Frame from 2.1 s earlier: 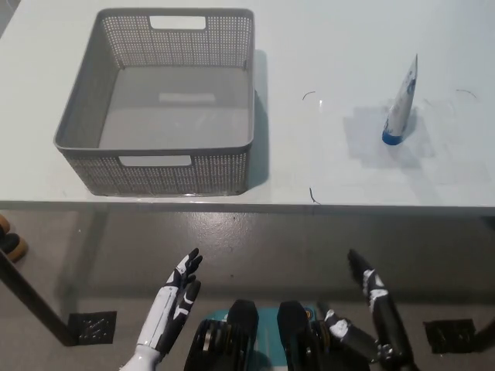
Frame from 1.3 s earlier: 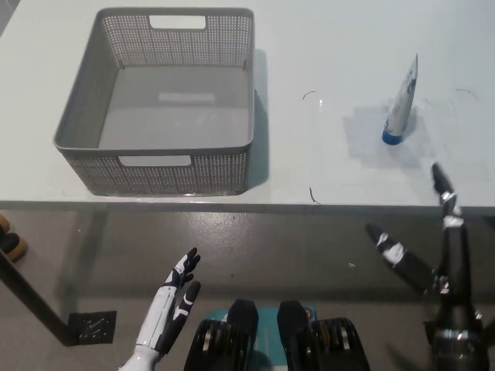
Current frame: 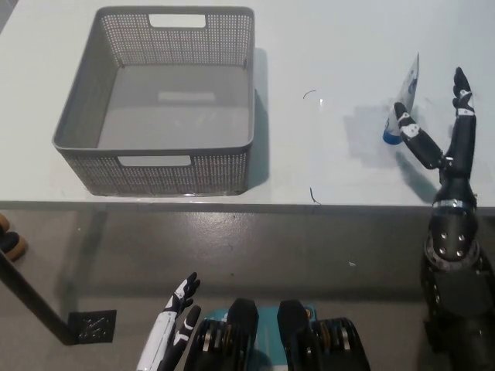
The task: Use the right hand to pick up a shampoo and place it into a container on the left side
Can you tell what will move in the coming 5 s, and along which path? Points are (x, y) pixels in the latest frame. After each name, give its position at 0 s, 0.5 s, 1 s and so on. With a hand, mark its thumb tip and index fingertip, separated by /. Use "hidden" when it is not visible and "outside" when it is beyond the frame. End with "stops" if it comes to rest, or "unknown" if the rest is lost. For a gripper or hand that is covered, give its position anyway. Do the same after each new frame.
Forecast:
white shampoo tube with blue cap: (401, 104) (401, 104) (401, 104) (401, 104) (418, 104) (431, 99) (428, 69) (394, 10) (310, 6) (206, 38) (179, 52)
left robot hand: (197, 306)/(195, 273) (197, 305)/(195, 271) (197, 302)/(195, 268) (196, 298)/(194, 264) (195, 293)/(193, 258) (193, 287)/(191, 252) (192, 282)/(190, 248) (192, 284)/(190, 249) (192, 291)/(191, 257) (197, 297)/(196, 262) (197, 295)/(196, 259)
right robot hand: (398, 104)/(459, 68) (389, 87)/(443, 57) (378, 92)/(427, 68) (374, 106)/(420, 91) (405, 100)/(434, 97) (415, 102)/(441, 105) (407, 78)/(439, 75) (364, 26)/(406, 11) (280, 14)/(321, 4) (195, 50)/(223, 36) (172, 69)/(194, 54)

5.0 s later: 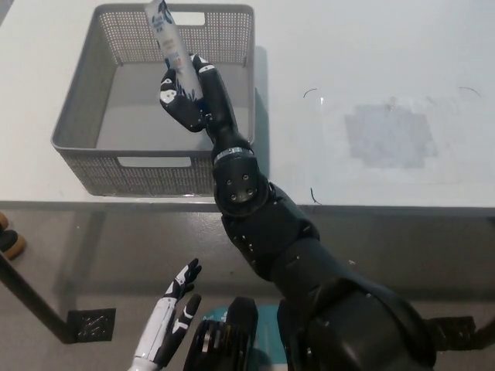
white shampoo tube with blue cap: (177, 53) (179, 48) (200, 139) (197, 156) (188, 163) (182, 168) stops
left robot hand: (197, 295)/(196, 259) (202, 292)/(202, 254) (204, 291)/(204, 253) (205, 290)/(206, 252) (206, 290)/(206, 252) (203, 289)/(204, 252) (194, 285)/(196, 250) (191, 284)/(193, 250) (190, 281)/(191, 248) (188, 279)/(190, 245) (187, 278)/(189, 244)
right robot hand: (171, 70)/(193, 55) (174, 68)/(196, 51) (157, 72)/(187, 31) (158, 49)/(208, 18) (201, 21)/(261, 0) (320, 102)/(374, 46) (375, 286)/(419, 235) (350, 310)/(385, 260) (346, 303)/(379, 252) (346, 299)/(378, 247) (346, 295)/(378, 245)

